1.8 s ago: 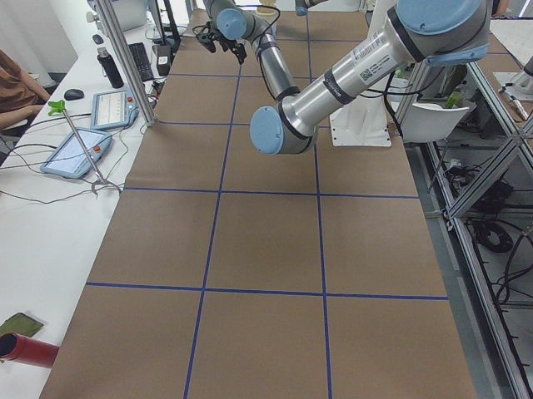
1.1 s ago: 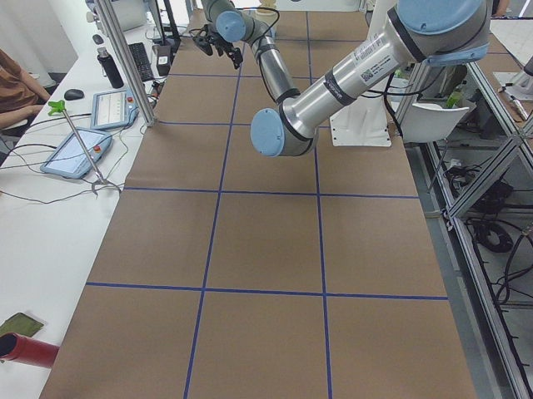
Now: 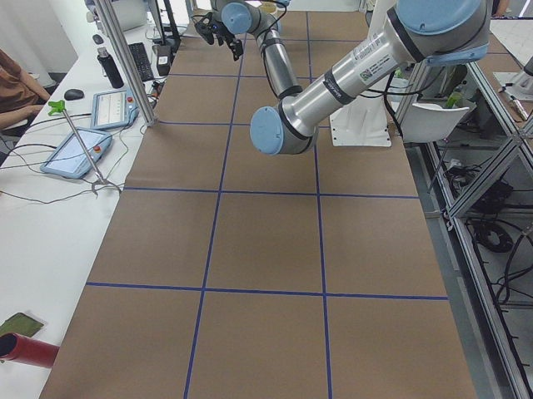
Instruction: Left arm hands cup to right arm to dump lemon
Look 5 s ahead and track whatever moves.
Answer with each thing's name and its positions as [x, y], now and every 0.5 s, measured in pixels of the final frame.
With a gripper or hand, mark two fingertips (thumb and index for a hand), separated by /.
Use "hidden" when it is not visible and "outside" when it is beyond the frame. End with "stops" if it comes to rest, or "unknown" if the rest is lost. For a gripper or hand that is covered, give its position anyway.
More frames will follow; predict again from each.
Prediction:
white mug: hidden hidden hidden [235, 57] [243, 62] [248, 65] stops
person's hand: [47, 96]/[50, 101] [47, 96]/[50, 101] [47, 96]/[50, 101] [45, 92]/[48, 96] [34, 69]/[37, 74] [28, 58]/[31, 63] [27, 61]/[31, 65] stops
robot's left gripper: [236, 60]/[222, 46] [233, 57]/[221, 41] [236, 57]/[225, 41] [243, 58]/[232, 42] [247, 59]/[236, 43] [247, 62]/[238, 46] [249, 66]/[240, 50] [255, 67]/[247, 52] [257, 68]/[250, 55] stops
robot's right gripper: [236, 5]/[232, 1] [231, 29]/[224, 23] [234, 48]/[227, 41] [246, 67]/[236, 59] [255, 73]/[244, 65] [258, 69]/[246, 62] stops

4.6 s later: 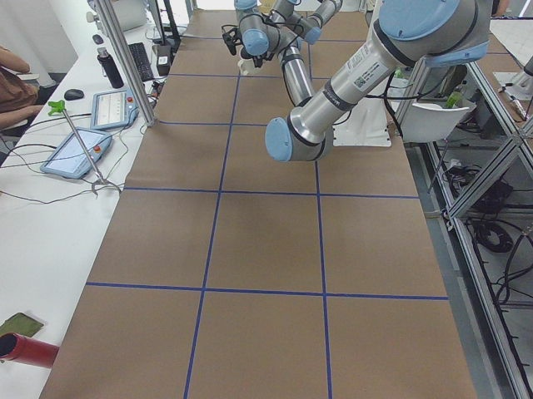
white mug: [248, 64] [248, 64] [248, 64] [248, 64] [248, 64] [247, 63] [245, 62] [242, 60] [237, 61] [227, 65] [223, 80]
person's hand: [26, 64]/[29, 68] [26, 64]/[29, 68] [26, 64]/[29, 68] [27, 63]/[30, 67] [28, 61]/[31, 66] [31, 66]/[35, 71] [38, 78]/[41, 83] [44, 90]/[46, 94] [47, 96]/[50, 101] stops
robot's left gripper: [257, 67]/[252, 56] [256, 67]/[252, 58] [256, 66]/[252, 59] [254, 66]/[252, 62] [254, 65]/[253, 63] [253, 64]/[253, 63] [253, 64]/[253, 63] [250, 62]/[250, 61] [242, 58]/[242, 57] [232, 62]/[231, 62] [220, 78]/[220, 77]
robot's right gripper: [258, 67]/[246, 61] [258, 67]/[245, 61] [258, 67]/[245, 61] [258, 67]/[245, 61] [258, 67]/[245, 61] [259, 67]/[245, 60] [259, 68]/[245, 61] [259, 68]/[245, 61] [258, 68]/[245, 61] [249, 64]/[237, 55] [234, 47]/[226, 37]

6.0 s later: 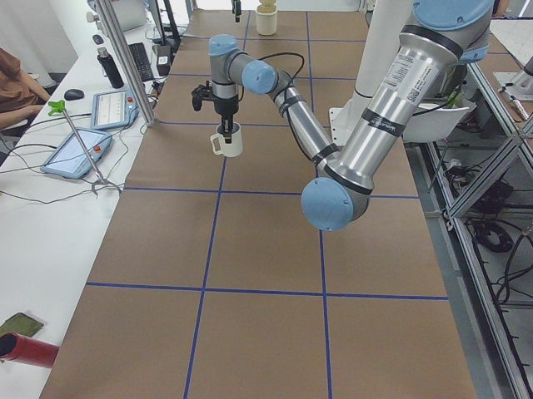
white mug: [228, 140] [237, 163] [246, 186] [255, 209] [256, 217] [256, 224] [257, 225] stops
robot's left gripper: [228, 143]/[228, 142] [240, 173]/[240, 172] [248, 197]/[248, 196] [253, 215]/[253, 214] [255, 223]/[255, 222] [254, 229]/[254, 228] [251, 234]/[253, 220] [243, 228]/[247, 207] [229, 237]/[237, 213] [236, 260]/[239, 234] [239, 274]/[240, 246]
robot's right gripper: [238, 24]/[235, 17] [247, 16]/[243, 9] [253, 12]/[248, 6] [254, 9]/[251, 4] [254, 9]/[251, 4] [254, 9]/[250, 3] [254, 9]/[250, 3] [255, 8]/[251, 3] [259, 1]/outside outside [274, 0]/outside

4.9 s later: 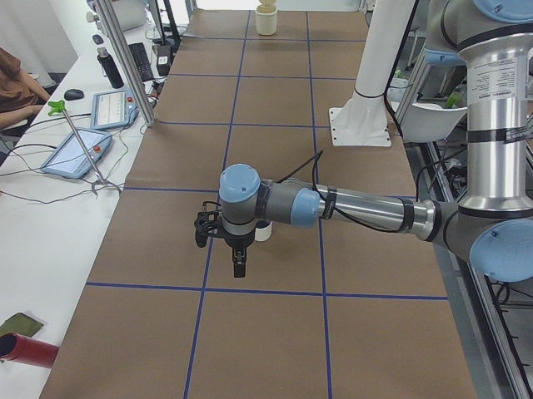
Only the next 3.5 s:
person's hand: [47, 96]/[50, 101] [47, 96]/[50, 101] [48, 96]/[50, 101] [53, 98]/[53, 106] [58, 99]/[57, 111] [58, 99]/[57, 113] [54, 98]/[54, 111] [48, 97]/[52, 109]
robot's left gripper: [239, 274]/[239, 246] [240, 279]/[242, 250] [240, 283]/[243, 254] [239, 284]/[242, 254] [239, 284]/[243, 255] [241, 292]/[245, 263] stops

